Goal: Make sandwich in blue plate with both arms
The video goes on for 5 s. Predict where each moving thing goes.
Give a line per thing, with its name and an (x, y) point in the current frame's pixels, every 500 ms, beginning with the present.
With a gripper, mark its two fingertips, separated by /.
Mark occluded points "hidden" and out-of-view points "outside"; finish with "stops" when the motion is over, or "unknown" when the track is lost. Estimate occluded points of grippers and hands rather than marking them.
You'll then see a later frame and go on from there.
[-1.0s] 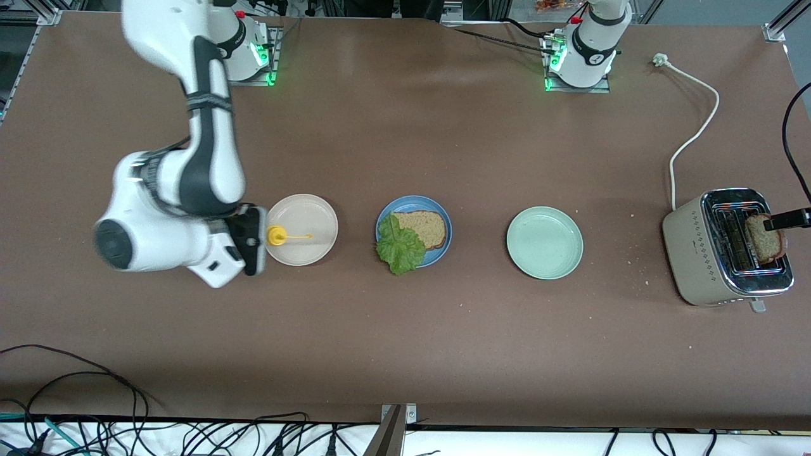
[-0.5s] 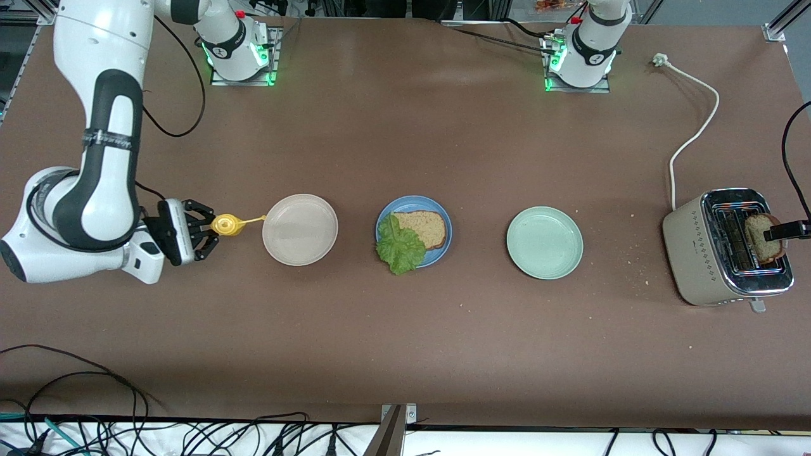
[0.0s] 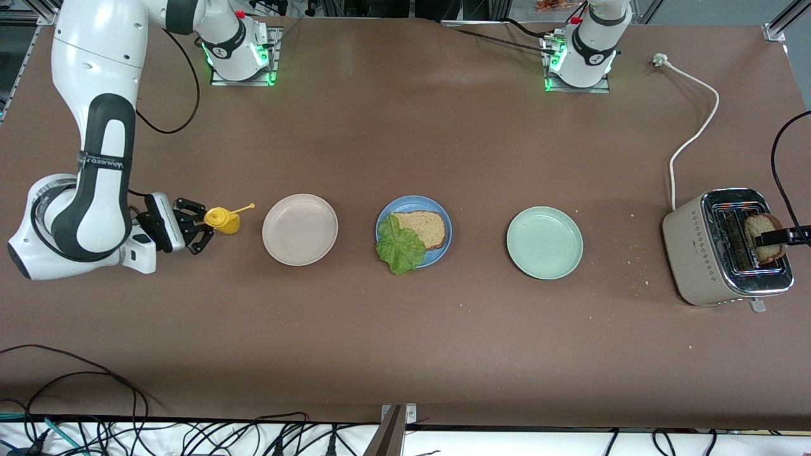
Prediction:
toasted bread slice: (763, 238) (769, 229) (776, 220) (776, 213) (758, 213) (741, 214) (641, 213) (532, 212) (440, 220) (405, 215) (401, 220)
robot's left gripper: (759, 241)/(797, 238) (768, 241)/(781, 240) (778, 235)/(782, 235) outside outside (780, 205)/(784, 205) (653, 204)/(656, 205) (551, 208)/(553, 209) (459, 222)/(461, 222) (418, 214)/(420, 214) (411, 222)/(413, 221)
robot's right gripper: (225, 219)/(224, 217) (227, 216)/(225, 214) (232, 220)/(230, 214) (228, 234)/(218, 207) (190, 243)/(183, 209) (144, 255)/(148, 215) (124, 244)/(137, 205) (106, 220)/(140, 194) (66, 176)/(113, 172) (39, 151)/(88, 152) (56, 142)/(105, 148)

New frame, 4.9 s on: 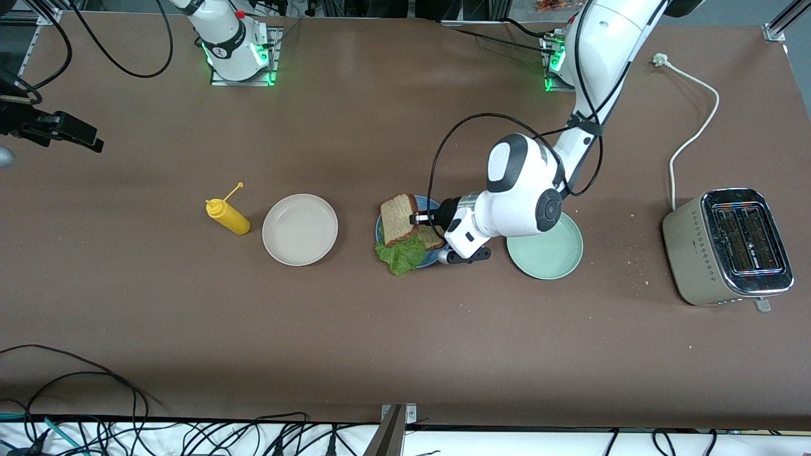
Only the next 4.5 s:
robot's left gripper: (411, 219)/(413, 219) (418, 232)/(423, 231) (416, 237)/(440, 234) (430, 252)/(457, 246) (476, 276)/(500, 270) (573, 261)/(600, 259) (625, 200)/(670, 204) (667, 149)/(720, 148) (678, 137)/(731, 130) (681, 140)/(733, 132)

